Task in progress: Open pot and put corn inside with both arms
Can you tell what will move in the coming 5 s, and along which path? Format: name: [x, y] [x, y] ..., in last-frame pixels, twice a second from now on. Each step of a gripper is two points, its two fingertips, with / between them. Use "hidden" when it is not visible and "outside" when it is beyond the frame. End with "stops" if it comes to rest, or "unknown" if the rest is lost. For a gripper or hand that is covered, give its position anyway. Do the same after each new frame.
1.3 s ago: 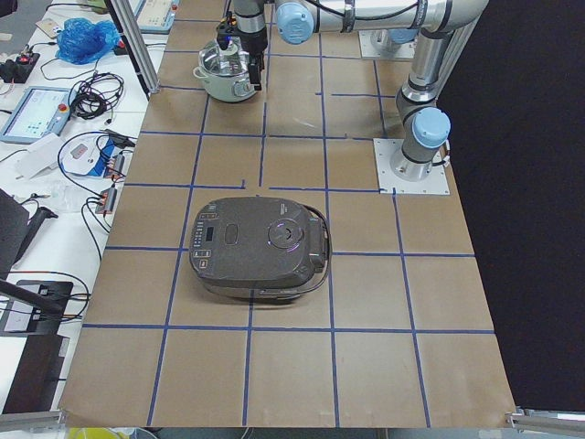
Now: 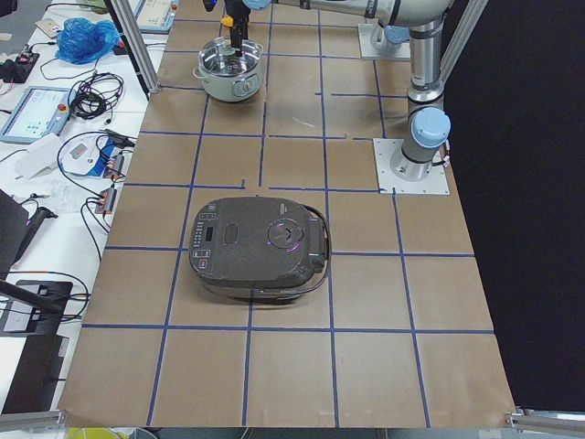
glass pot lid: [229, 56] [229, 56] [229, 56] [229, 56] [229, 56] [229, 56] [229, 56] [222, 69] [215, 83] [207, 98] [220, 136]
yellow corn cob: [236, 21] [236, 21] [236, 21] [235, 19] [234, 17] [230, 14] [222, 11] [222, 24] [224, 38] [225, 53] hidden
right gripper: [238, 56]/[238, 48] [233, 51]/[233, 44] [227, 46]/[227, 40] [227, 46]/[227, 40] [228, 49]/[228, 42] [230, 51]/[229, 44] [230, 51]/[229, 46] [224, 64]/[223, 58] [217, 77]/[215, 72] [209, 91]/[208, 86] [222, 133]/[220, 127]
left gripper: outside outside outside outside outside [230, 16]/[230, 12] [223, 13]/[223, 9] [223, 26]/[223, 21] [224, 40]/[224, 35] [226, 55]/[225, 49] [226, 63]/[225, 56]

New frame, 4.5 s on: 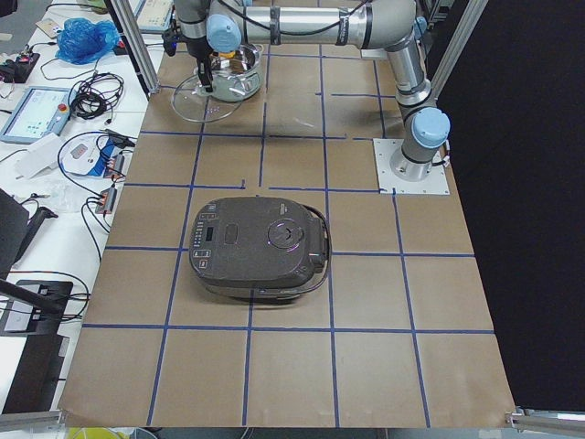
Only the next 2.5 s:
glass pot lid: [207, 98] [220, 137] [223, 150] [224, 157] stops
yellow corn cob: [225, 53] hidden hidden [228, 70] stops
right gripper: [209, 91]/[207, 86] [222, 134]/[220, 128] [225, 147]/[223, 141] [227, 155]/[225, 148] [237, 145]/[235, 138] [255, 120]/[252, 112]

